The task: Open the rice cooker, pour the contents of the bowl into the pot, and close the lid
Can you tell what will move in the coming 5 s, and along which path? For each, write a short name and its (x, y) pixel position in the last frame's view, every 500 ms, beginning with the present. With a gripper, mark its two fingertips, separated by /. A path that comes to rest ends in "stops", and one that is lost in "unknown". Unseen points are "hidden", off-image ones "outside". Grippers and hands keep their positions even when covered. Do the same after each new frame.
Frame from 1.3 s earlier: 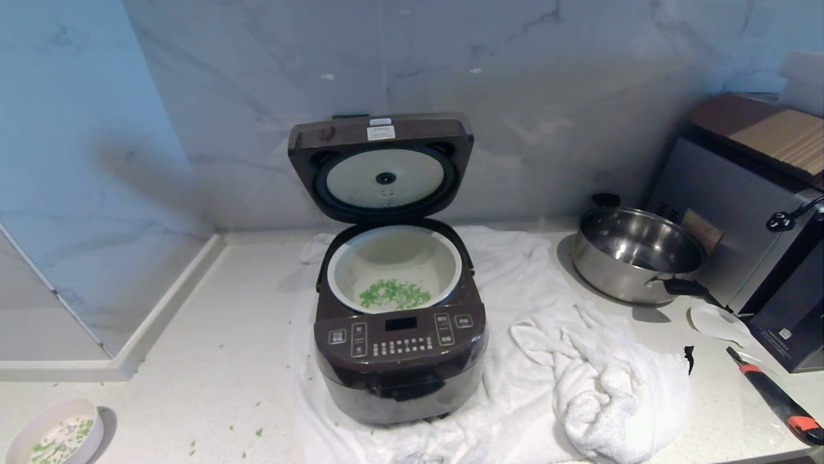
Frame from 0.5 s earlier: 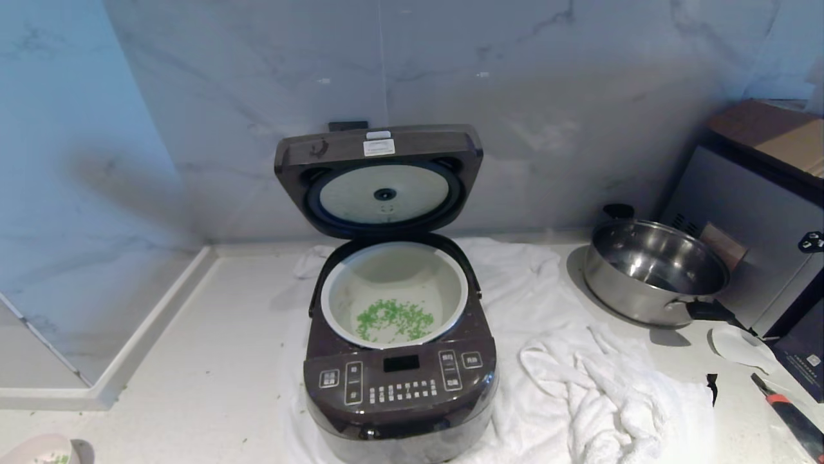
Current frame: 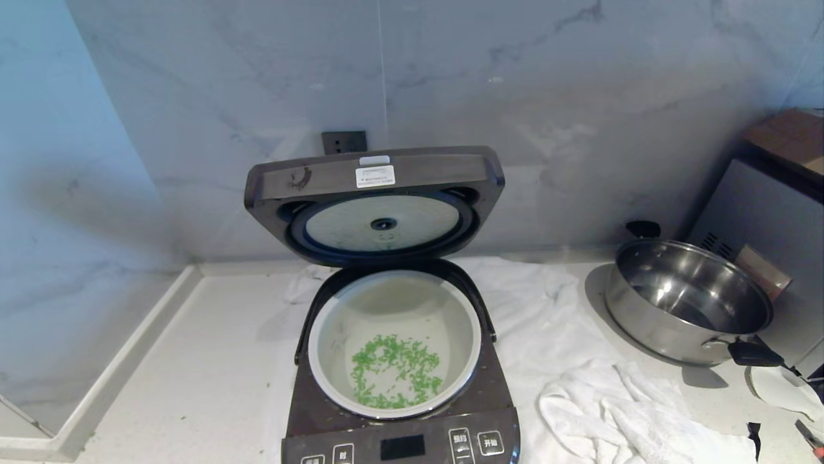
brown rice cooker lid: (377, 205) (378, 205) (378, 204) (379, 204) (379, 203) (379, 202) (378, 194) (378, 186) (377, 179) stops
robot's right gripper: outside outside outside (766, 317)/(766, 317) (604, 265)/(604, 265) (514, 245)/(515, 246) (484, 212)/(485, 213) (467, 187)/(468, 187) (474, 161)/(475, 161) (468, 143)/(469, 143) (469, 152)/(469, 152)

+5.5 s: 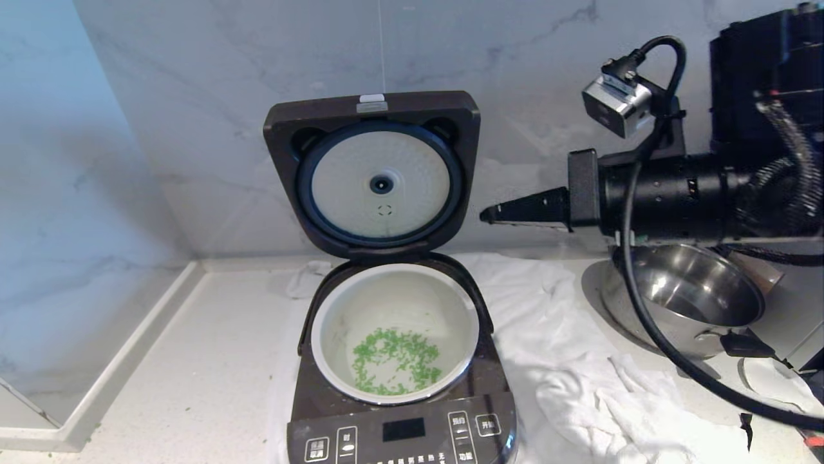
robot's right gripper: (484, 214)/(484, 215) (621, 263)/(622, 263) outside (687, 161)/(687, 160) outside outside stops

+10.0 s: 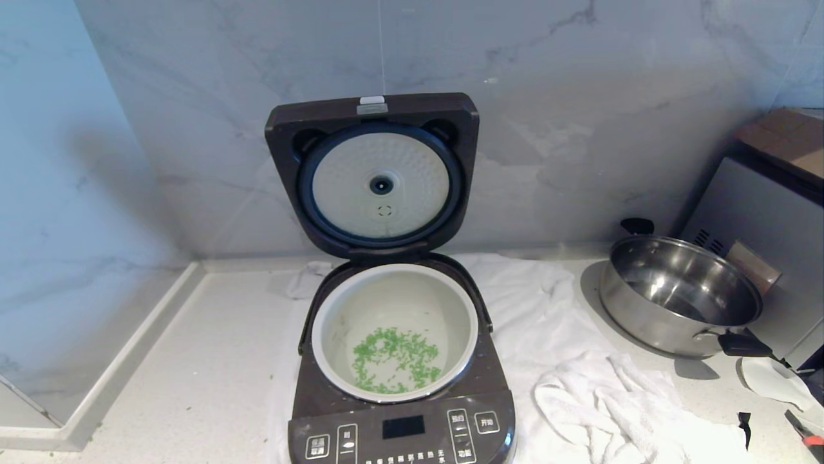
pink bowl: hidden hidden hidden (133, 461) (138, 459) (159, 448) (180, 435) (202, 416) (218, 399) (228, 381) (237, 357)
robot's left gripper: outside outside outside outside outside outside outside (177, 439)/(180, 438) (190, 419)/(192, 417) (201, 398)/(204, 396) (209, 373)/(212, 371)

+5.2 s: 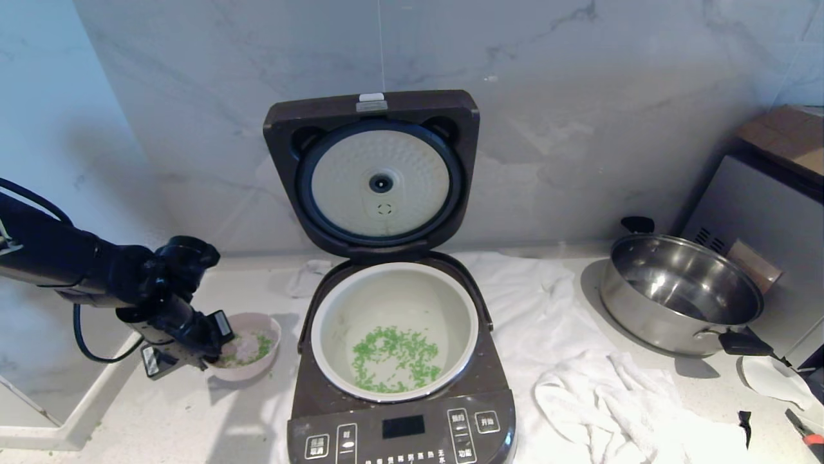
pink bowl: (241, 348) (242, 325) (242, 310) (240, 300) (243, 293) (251, 289) (266, 285) (299, 296) (324, 299) (347, 300) (362, 300)
robot's left gripper: (212, 361)/(215, 360) (214, 340)/(217, 339) (213, 326)/(216, 324) (212, 311)/(214, 310) (212, 312)/(215, 310) (221, 306)/(224, 304) (236, 302)/(239, 300) (268, 313)/(271, 311) (289, 313)/(292, 312) (316, 317)/(319, 315) (332, 314)/(335, 312)

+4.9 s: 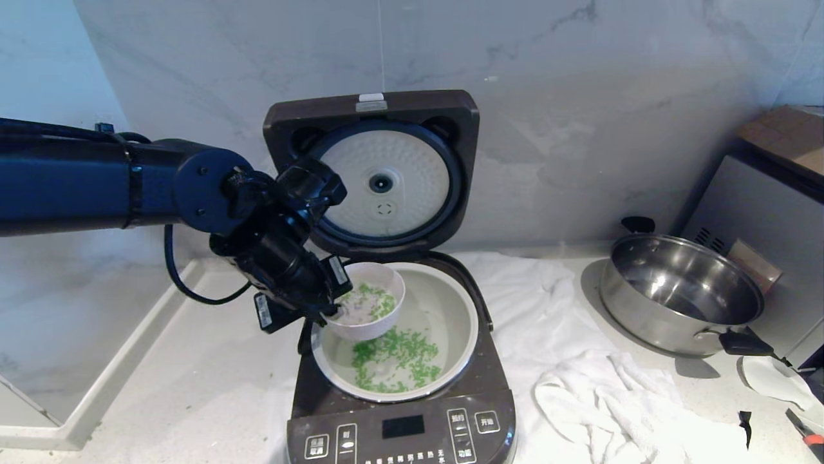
pink bowl: (360, 302) (366, 284) (372, 265) (379, 249) (385, 242) (380, 234) (372, 204) (372, 200) (375, 218) (380, 191) (384, 157)
robot's left gripper: (331, 317)/(334, 315) (335, 291)/(337, 290) (348, 281)/(351, 279) (349, 245)/(352, 243) (356, 243)/(359, 242) (357, 240)/(359, 239) (344, 206)/(346, 205) (342, 203)/(344, 202) (347, 216)/(349, 215) (358, 216)/(360, 215) (350, 152)/(352, 151)

